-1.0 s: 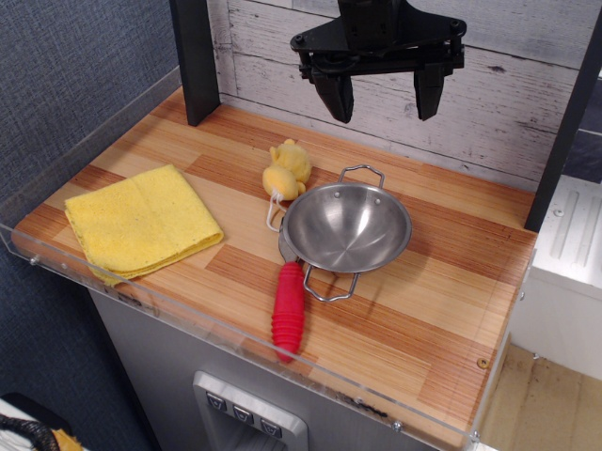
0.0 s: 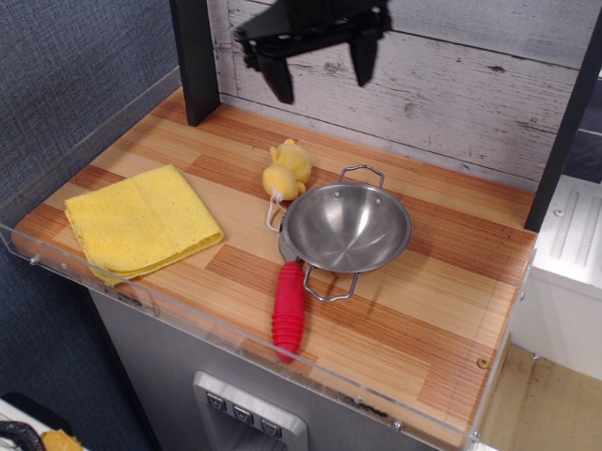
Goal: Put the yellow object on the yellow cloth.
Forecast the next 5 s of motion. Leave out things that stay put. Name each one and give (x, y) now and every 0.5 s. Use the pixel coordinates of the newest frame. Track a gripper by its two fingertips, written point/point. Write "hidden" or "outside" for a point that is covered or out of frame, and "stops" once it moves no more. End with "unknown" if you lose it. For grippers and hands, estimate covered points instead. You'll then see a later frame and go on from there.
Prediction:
yellow plush duck: (287, 171) (287, 171) (287, 171) (287, 170) (286, 165) (286, 159) (285, 154) (262, 129) (225, 129) (143, 154) (98, 201)
black robot gripper: (287, 102)/(363, 85) (253, 119)/(323, 103) (241, 147)/(306, 132) (243, 166)/(303, 154) (253, 160)/(299, 151) (263, 154)/(294, 148) (273, 148)/(290, 145) (248, 124)/(266, 119) (208, 125)/(226, 117) (126, 151)/(143, 142) (82, 200)/(99, 189)

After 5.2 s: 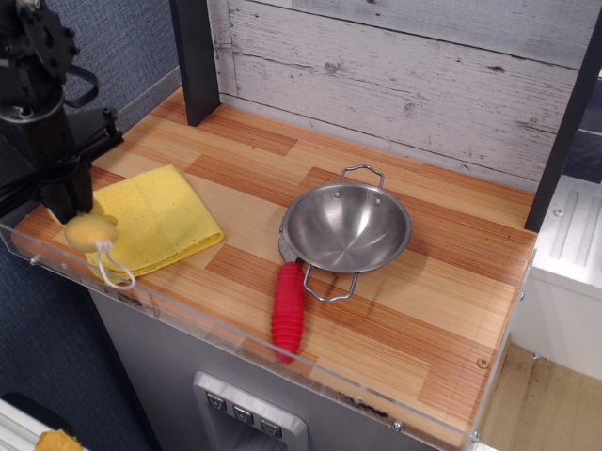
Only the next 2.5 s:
yellow plush duck: (85, 222) (103, 231) (114, 234) stops
black robot gripper: (68, 223)/(86, 210) (90, 230)/(107, 221) (97, 234)/(125, 221) (84, 239)/(142, 214) (94, 176)/(166, 148) (108, 124)/(184, 98)

